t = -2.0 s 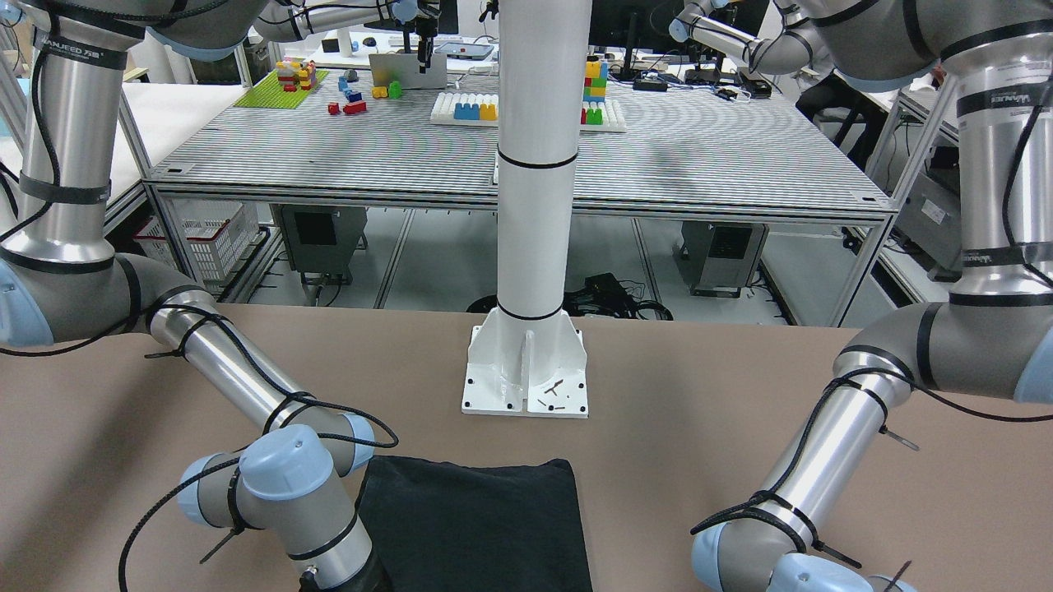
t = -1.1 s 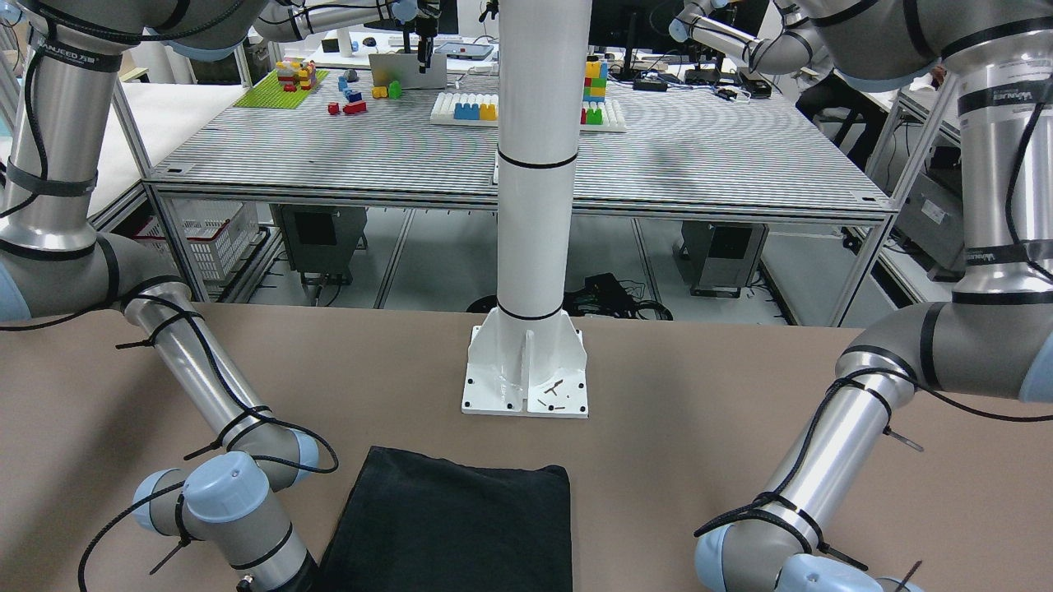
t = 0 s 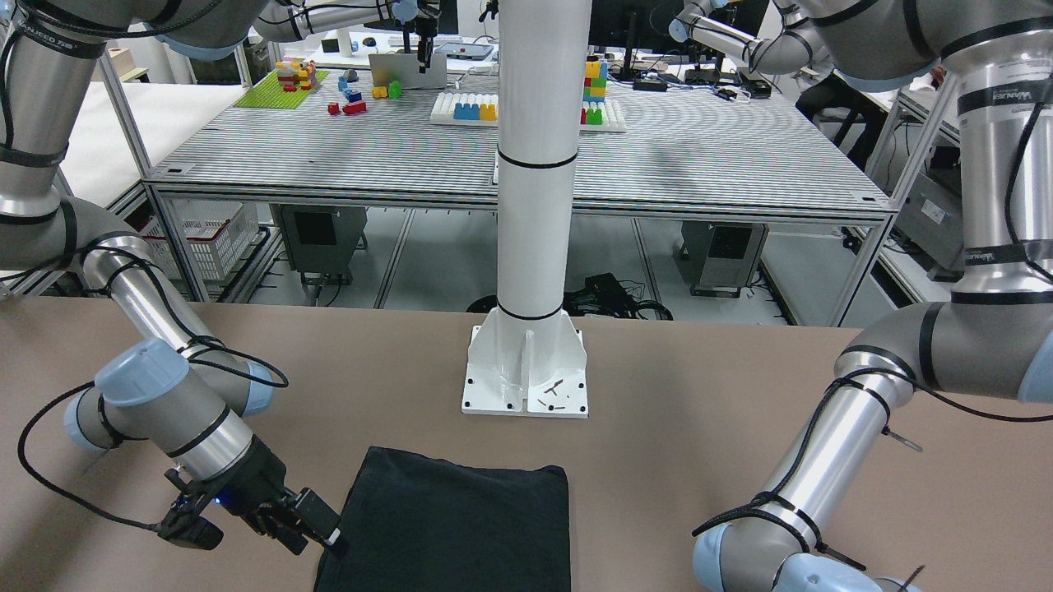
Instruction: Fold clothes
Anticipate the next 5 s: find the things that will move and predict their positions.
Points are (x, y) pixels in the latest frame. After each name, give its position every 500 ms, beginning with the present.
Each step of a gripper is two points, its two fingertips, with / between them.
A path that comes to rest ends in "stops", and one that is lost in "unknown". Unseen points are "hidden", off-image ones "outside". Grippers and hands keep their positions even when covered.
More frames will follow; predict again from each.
left gripper: (303, 551)/(342, 549) (335, 513)/(371, 510) (367, 476)/(401, 471) (389, 474)/(419, 468) (410, 478)/(435, 472) (429, 477)/(443, 472) (435, 478)/(444, 473) (432, 477)/(441, 472) stops

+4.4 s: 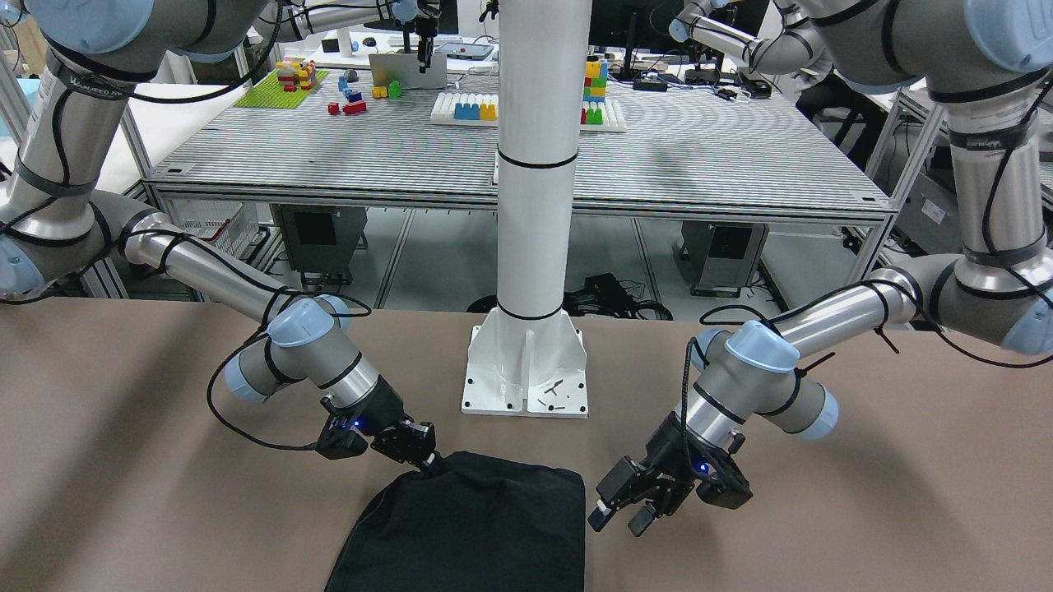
black garment: (466, 536) (466, 536) (466, 536) (466, 535) (469, 527) (472, 519) (474, 514) (474, 517) (471, 535) (466, 569) (468, 570)
left gripper: (431, 470)/(439, 465) (431, 470)/(439, 465) (431, 470)/(439, 465) (431, 468)/(439, 463) (426, 450)/(435, 445) (422, 432)/(431, 427) (417, 422)/(426, 417) (410, 433)/(418, 428) (400, 476)/(409, 471) (388, 565)/(398, 560) (379, 586)/(390, 585)
right gripper: (592, 526)/(632, 531) (581, 512)/(619, 520) (569, 499)/(605, 509) (559, 483)/(592, 496) (557, 454)/(581, 464) (554, 425)/(569, 432) (553, 408)/(561, 413) (554, 420)/(562, 425) (557, 478)/(566, 481) (564, 590)/(574, 590) (568, 590)/(581, 590)

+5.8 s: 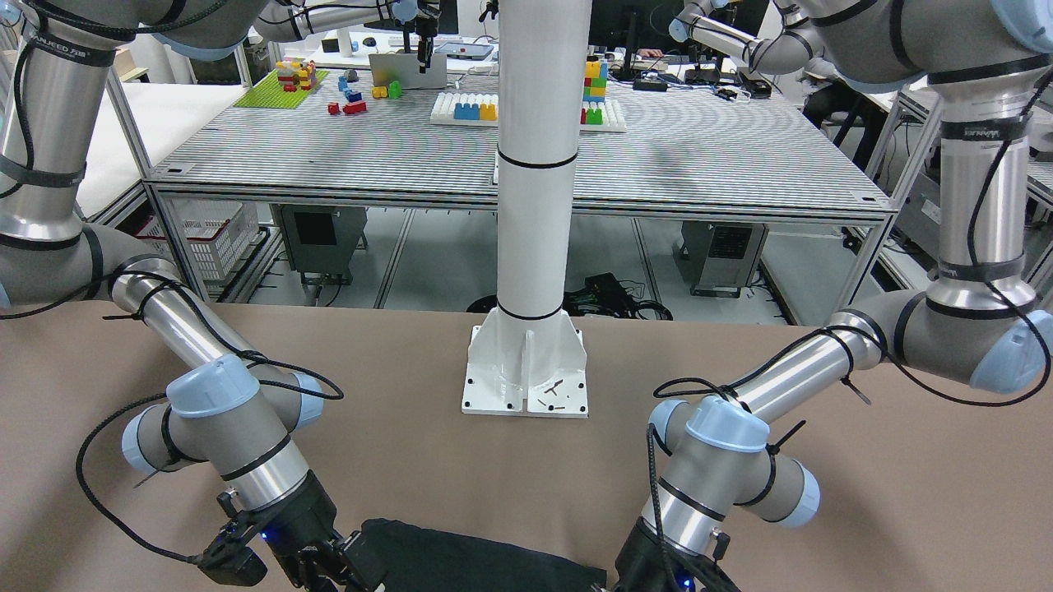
left gripper: (342, 590)/(380, 590) (416, 575)/(450, 584) outside outside outside outside outside outside outside outside outside

